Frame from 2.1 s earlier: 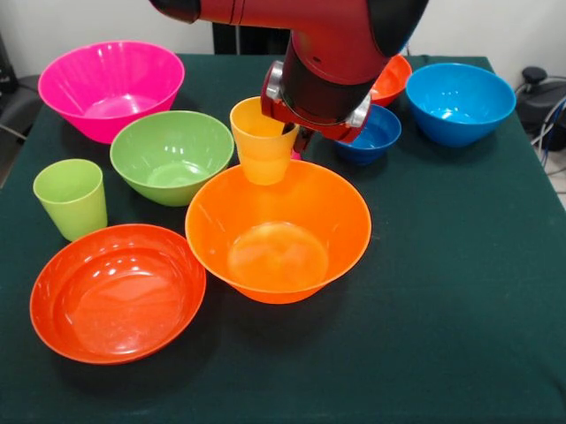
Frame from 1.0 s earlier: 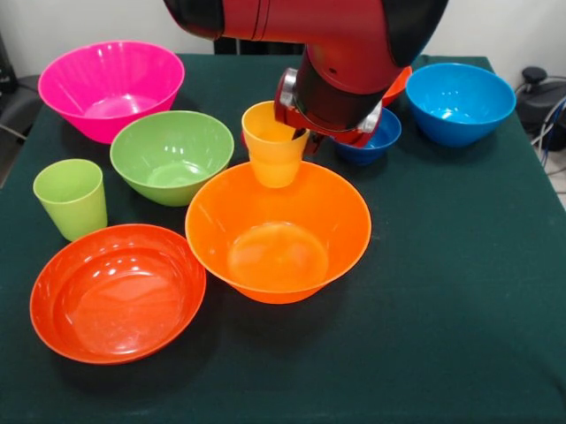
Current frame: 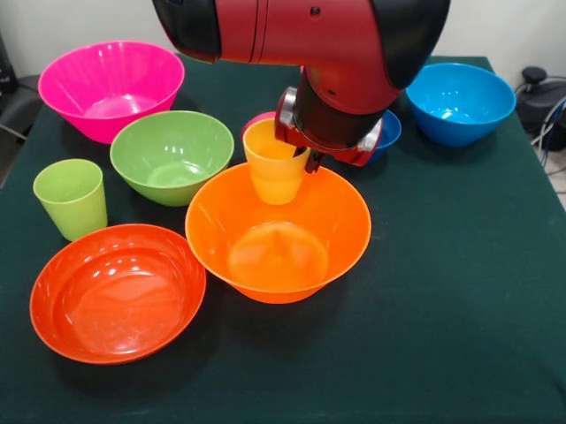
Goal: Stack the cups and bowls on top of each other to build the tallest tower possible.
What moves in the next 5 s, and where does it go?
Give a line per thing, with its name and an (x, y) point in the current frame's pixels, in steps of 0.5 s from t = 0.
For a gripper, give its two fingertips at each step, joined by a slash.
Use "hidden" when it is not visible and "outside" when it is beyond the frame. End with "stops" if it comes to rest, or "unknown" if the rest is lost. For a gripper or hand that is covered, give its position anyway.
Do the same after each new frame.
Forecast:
yellow cup: (277, 159) (284, 177) (288, 192) (292, 213) (297, 231) (298, 232) (302, 231) (312, 227) (293, 219) (283, 222) (288, 221)
gripper: (307, 169)/(307, 169) (316, 188)/(316, 188) (319, 198)/(319, 198) (323, 219)/(323, 219) (328, 240)/(328, 240) (328, 240)/(328, 240) (334, 238)/(334, 238) (342, 233)/(342, 233) (325, 228)/(325, 228) (313, 228)/(313, 228) (319, 227)/(319, 227)

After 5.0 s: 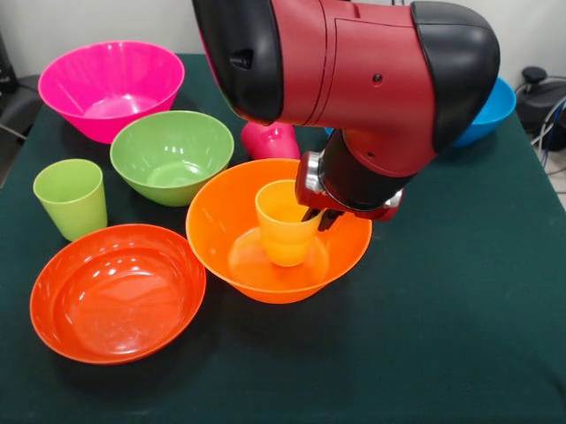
yellow cup: (288, 221) (288, 221) (285, 221) (284, 223) (288, 237) (282, 234) stops
gripper: (319, 227)/(319, 227) (318, 227)/(318, 227) (315, 227)/(315, 227) (313, 230)/(313, 230) (328, 237)/(297, 230) (327, 244)/(293, 236) (327, 244)/(293, 236) (327, 243)/(293, 235) (335, 220)/(300, 212) (352, 179)/(314, 169) (408, 85)/(369, 79)

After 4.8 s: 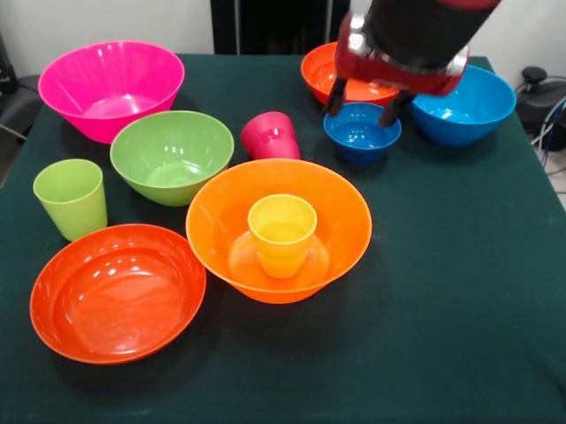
gripper: (381, 128)/(342, 120) (426, 64)/(387, 58) (409, 33)/(374, 25) (360, 9)/outside (311, 12)/(280, 1) (258, 17)/(227, 4) (225, 49)/(195, 36) (217, 92)/(188, 81) (228, 105)/(200, 96) (225, 99)/(196, 90) (208, 74)/(178, 64)

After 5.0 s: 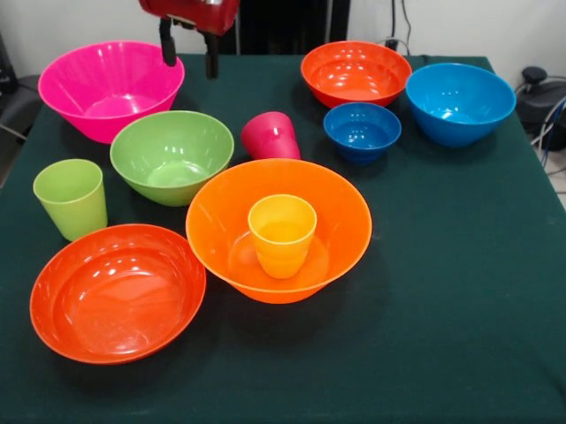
gripper: (208, 74)/(178, 64) (225, 56)/(193, 53) (262, 58)/(230, 65) (255, 56)/(223, 60) (255, 28)/(221, 28) (243, 21)/(210, 19) (232, 45)/(200, 42) (225, 67)/(194, 67) (221, 76)/(191, 77) (214, 76)/(184, 76) (210, 75)/(179, 75)

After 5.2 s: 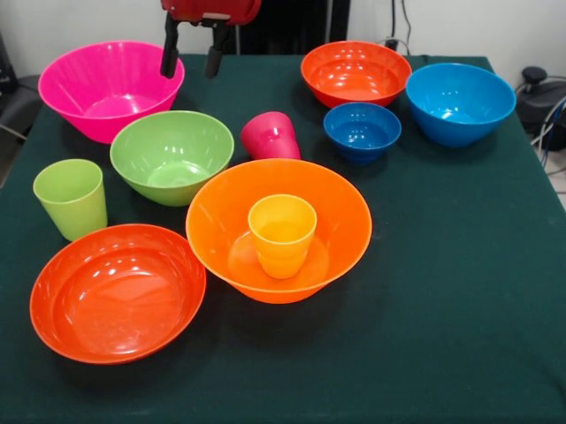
large pink bowl: (112, 89) (112, 89) (112, 89) (112, 89) (112, 89) (112, 89) (112, 89) (112, 89) (112, 89) (112, 82) (114, 78)
gripper: (210, 76)/(179, 75) (213, 92)/(184, 93) (209, 109)/(180, 112) (208, 107)/(178, 109) (192, 78)/(161, 78) (185, 52)/(153, 50) (192, 55)/(162, 56) (207, 66)/(179, 68) (219, 72)/(193, 76) (219, 81)/(193, 85) (215, 86)/(188, 89)

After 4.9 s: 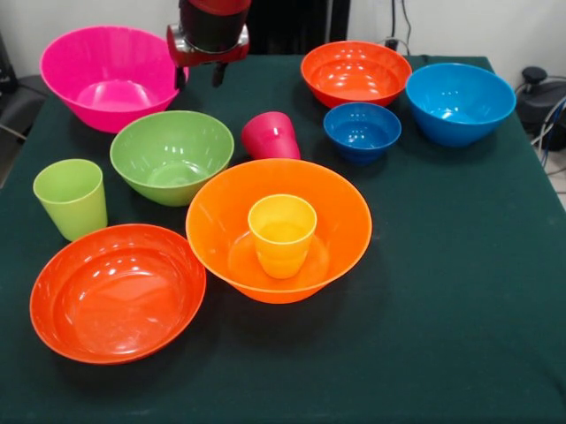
gripper: (215, 85)/(189, 89) (214, 87)/(187, 90) (210, 85)/(184, 88) (189, 67)/(161, 67) (178, 59)/(149, 57) (167, 53)/(138, 49) (152, 38)/(123, 27) (153, 35)/(124, 23) (166, 34)/(137, 22) (168, 32)/(140, 20) (173, 41)/(145, 31)

